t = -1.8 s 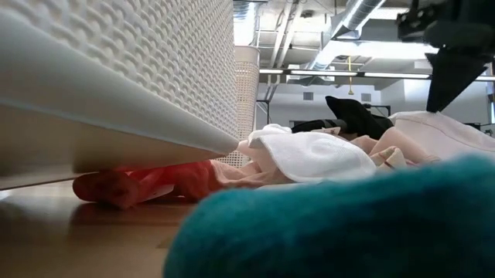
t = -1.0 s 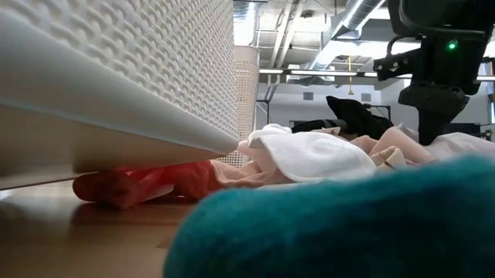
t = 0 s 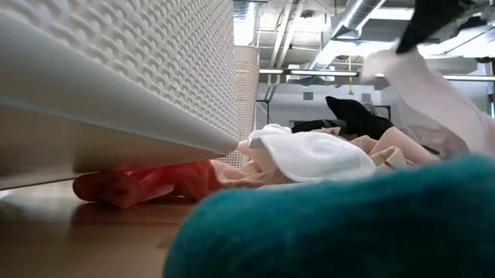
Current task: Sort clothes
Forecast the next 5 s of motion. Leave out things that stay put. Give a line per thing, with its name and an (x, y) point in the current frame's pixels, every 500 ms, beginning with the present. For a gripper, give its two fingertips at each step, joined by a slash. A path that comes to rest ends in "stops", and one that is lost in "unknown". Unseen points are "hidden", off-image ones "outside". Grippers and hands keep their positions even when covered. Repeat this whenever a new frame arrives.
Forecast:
pale pink garment: (435, 108) (388, 76) (352, 40) (344, 29) (337, 18) (328, 9) (312, 8) hidden hidden hidden hidden
robot's right gripper: (397, 49)/(397, 49) outside outside outside outside outside outside outside outside outside outside

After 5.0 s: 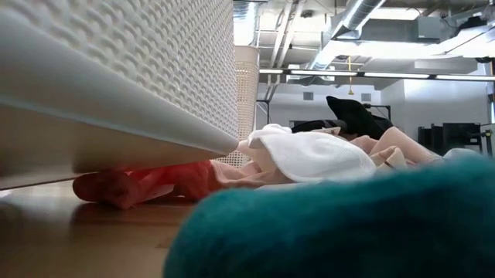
robot's right gripper: outside outside outside outside outside outside outside outside (481, 17)/(439, 42) (348, 39)/(332, 54) (295, 58)/(286, 69)

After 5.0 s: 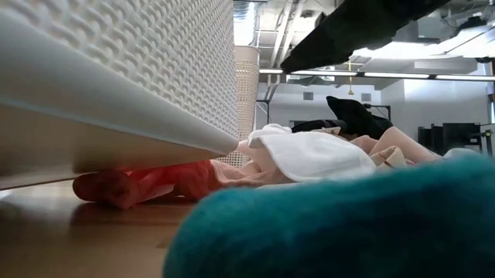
white sock: (270, 135) (265, 138) (271, 130) (277, 121) (280, 17) (277, 32) (317, 74) (343, 100) (346, 102) (350, 90) (356, 57)
white garment: (317, 159) (314, 158) (313, 155) (312, 151) (315, 99) (329, 91) (360, 126) (379, 147) stops
robot's right gripper: (295, 58)/(286, 69) (277, 139)/(269, 134) (278, 159)/(277, 159) (280, 106)/(280, 106) outside outside (388, 77)/(387, 77) (404, 82)/(384, 87) (352, 86)/(342, 88) (345, 98)/(343, 97) (336, 25)/(336, 25)

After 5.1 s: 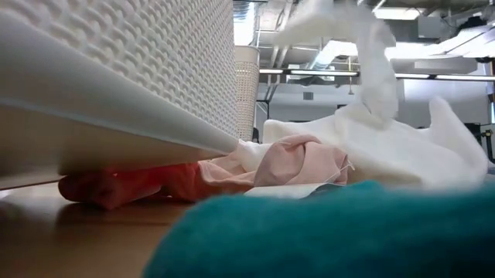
white sock: (357, 48) (316, 10) hidden hidden hidden hidden hidden hidden hidden hidden hidden

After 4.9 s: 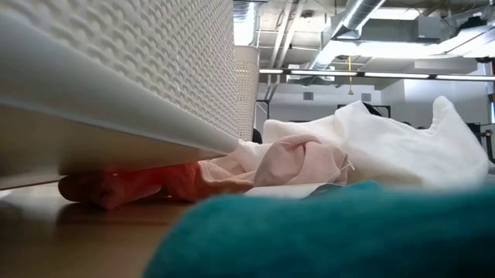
white garment: (383, 148) (383, 148) (383, 148) (383, 148) (383, 148) (383, 148) (383, 148) (383, 149) (384, 151) (383, 149) (373, 131)
robot's right gripper: outside outside outside outside outside (412, 3)/(385, 22) (374, 71)/(356, 77) (359, 79)/(343, 85) (361, 116)/(347, 120) (357, 120)/(353, 121) (345, 81)/(345, 81)

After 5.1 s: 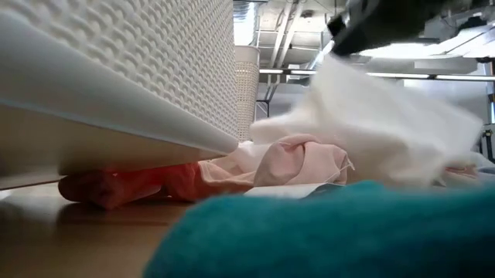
white garment: (370, 127) (328, 56) (277, 16) (252, 7) hidden (288, 4) (251, 5) (243, 4) hidden hidden hidden
robot's right gripper: (337, 47)/(337, 47) outside outside outside outside outside outside outside outside outside outside

